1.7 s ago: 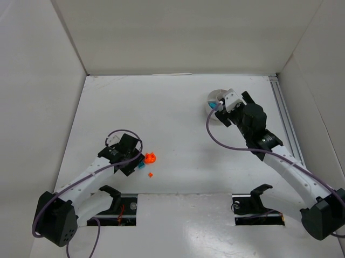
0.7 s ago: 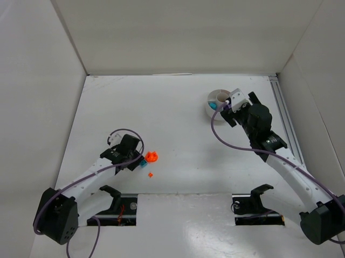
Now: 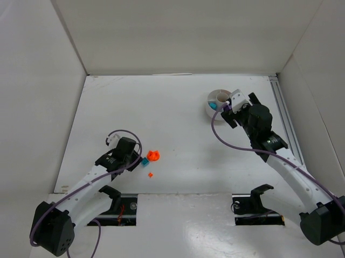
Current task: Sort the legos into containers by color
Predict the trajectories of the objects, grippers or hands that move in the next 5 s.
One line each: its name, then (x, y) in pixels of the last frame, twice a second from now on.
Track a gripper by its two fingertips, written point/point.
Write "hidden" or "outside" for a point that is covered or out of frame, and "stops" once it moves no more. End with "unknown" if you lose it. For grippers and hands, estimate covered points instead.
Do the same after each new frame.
teal lego brick: (144, 161) (145, 162) (146, 162) hidden hidden (174, 146) (186, 139) (189, 136) hidden hidden hidden
robot's left gripper: (139, 162)/(142, 159) (140, 165)/(146, 160) (141, 165)/(148, 160) (143, 163)/(146, 160) (147, 156)/(150, 155) (176, 147)/(179, 148) (182, 139)/(185, 141) (185, 135)/(188, 137) (187, 132)/(190, 134) (186, 131)/(189, 133) (182, 130)/(196, 138)
robot's right gripper: (231, 111)/(249, 100) (231, 112)/(249, 100) (231, 115)/(248, 103) (231, 115)/(248, 104) (224, 121)/(238, 106) (201, 130)/(207, 116) (196, 133)/(203, 125) (191, 129)/(200, 125) (185, 131)/(193, 128) (184, 129)/(188, 128) (185, 126)/(189, 124)

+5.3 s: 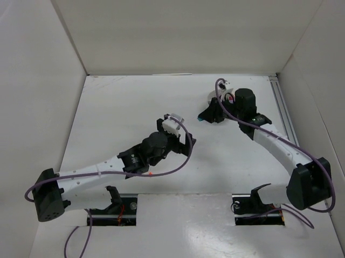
teal lego brick: (201, 118) hidden hidden hidden hidden hidden (218, 110) stops
robot's left gripper: (177, 129)/(195, 138) (150, 130)/(167, 128) (145, 137)/(162, 132) (143, 140)/(160, 134) (143, 140)/(160, 134) (141, 142)/(158, 136) (128, 152)/(144, 140) (127, 153)/(142, 140) (126, 151)/(141, 139) (121, 151)/(135, 136) (120, 150)/(134, 135)
robot's right gripper: (199, 115)/(203, 113) (216, 94)/(221, 89) (218, 101)/(221, 95) (216, 107)/(220, 101) (214, 108)/(219, 100) (211, 108)/(217, 96) (178, 138)/(179, 119) (162, 166)/(156, 148) (153, 165)/(150, 149) (151, 164)/(148, 151) (149, 162)/(147, 154)

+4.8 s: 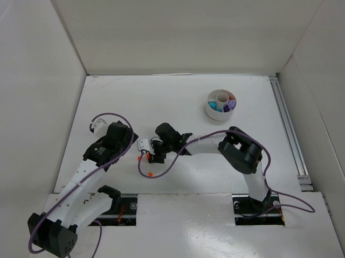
orange lego piece: (149, 155) (149, 154) (177, 117) (202, 94) (214, 86) hidden hidden hidden (211, 99) stops
robot's left gripper: (120, 151)/(134, 136) (120, 149)/(133, 133) (120, 146)/(135, 132) (125, 141)/(141, 128) (125, 138)/(139, 126) (124, 139)/(138, 127) (123, 140)/(138, 128) (124, 140)/(138, 128) (124, 140)/(138, 128) (126, 145)/(139, 133) (144, 157)/(156, 151)
robot's right gripper: (149, 163)/(147, 152) (149, 162)/(147, 154) (169, 125)/(169, 116) (206, 92)/(210, 85) (210, 93)/(213, 86) (219, 86)/(223, 79) (211, 95)/(213, 88) (213, 95)/(215, 88) (211, 97)/(216, 87) (212, 98)/(217, 85) (222, 108)/(232, 94)

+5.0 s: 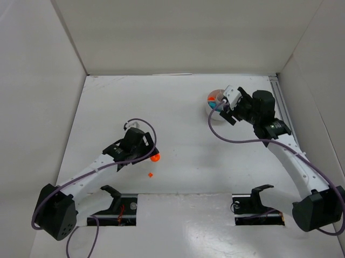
round orange lego piece: (155, 156) (155, 156) (155, 156) (159, 154) (165, 152) (183, 154) (190, 156) (190, 156) hidden hidden hidden
robot's left gripper: (145, 157)/(157, 151) (150, 155)/(160, 151) (151, 156)/(160, 153) (153, 155)/(158, 153) (165, 145)/(170, 144) (189, 147)/(190, 151) (189, 153)/(190, 157) (189, 153)/(189, 157) (187, 144)/(190, 159) (162, 132)/(175, 132) (138, 144)/(151, 135)
robot's right gripper: (223, 111)/(233, 97) (231, 116)/(243, 102) (234, 119)/(246, 106) (235, 119)/(248, 106) (226, 123)/(235, 107) (199, 148)/(197, 129) (190, 158)/(186, 147) (189, 154)/(188, 152) (190, 148)/(190, 148) (212, 109)/(212, 109) (217, 83)/(217, 83)

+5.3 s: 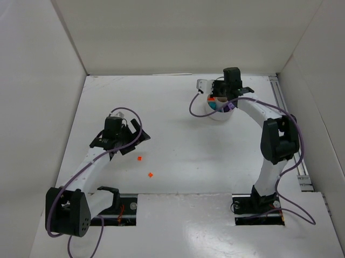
tiny orange lego brick: (140, 158) (140, 158) (140, 158) (140, 158) (140, 158) (141, 157) (153, 147) (169, 132) (174, 134) stops
robot's left gripper: (135, 146)/(149, 137) (134, 149)/(148, 139) (130, 154)/(143, 145) (135, 158)/(141, 153) (136, 159)/(141, 156) (140, 157)/(142, 156) (152, 140)/(155, 139) (172, 130)/(173, 131) (173, 134)/(174, 135) stops
robot's right gripper: (215, 86)/(215, 86) (217, 90)/(217, 88) (217, 85)/(218, 81) (230, 86)/(232, 82) (238, 92)/(242, 88) (241, 98)/(245, 93) (216, 122)/(220, 111) (180, 144)/(178, 130) (173, 140)/(172, 128) (173, 140)/(172, 131) (172, 142)/(171, 133)

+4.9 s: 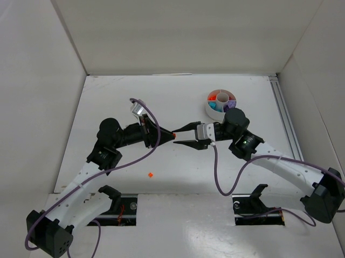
tiny orange lego brick: (174, 135) (173, 135) (172, 134) (176, 129) hidden hidden (214, 96) stops
robot's left gripper: (174, 134)/(174, 135) (173, 134)/(174, 135) (172, 133)/(173, 136) (170, 131)/(175, 139) (153, 132)/(168, 131) (144, 146)/(161, 141) (141, 159)/(158, 152) (142, 166)/(159, 158) (147, 177)/(158, 173) (148, 175)/(153, 173) (152, 173)/(154, 172)
robot's right gripper: (172, 142)/(171, 133) (170, 140)/(169, 133) (169, 138)/(169, 133) (172, 133)/(172, 128) (205, 100)/(206, 96) (209, 89)/(211, 86) (212, 91)/(214, 88) (211, 94)/(214, 87) (216, 98)/(221, 91) (225, 103)/(231, 95) (227, 106)/(232, 98)

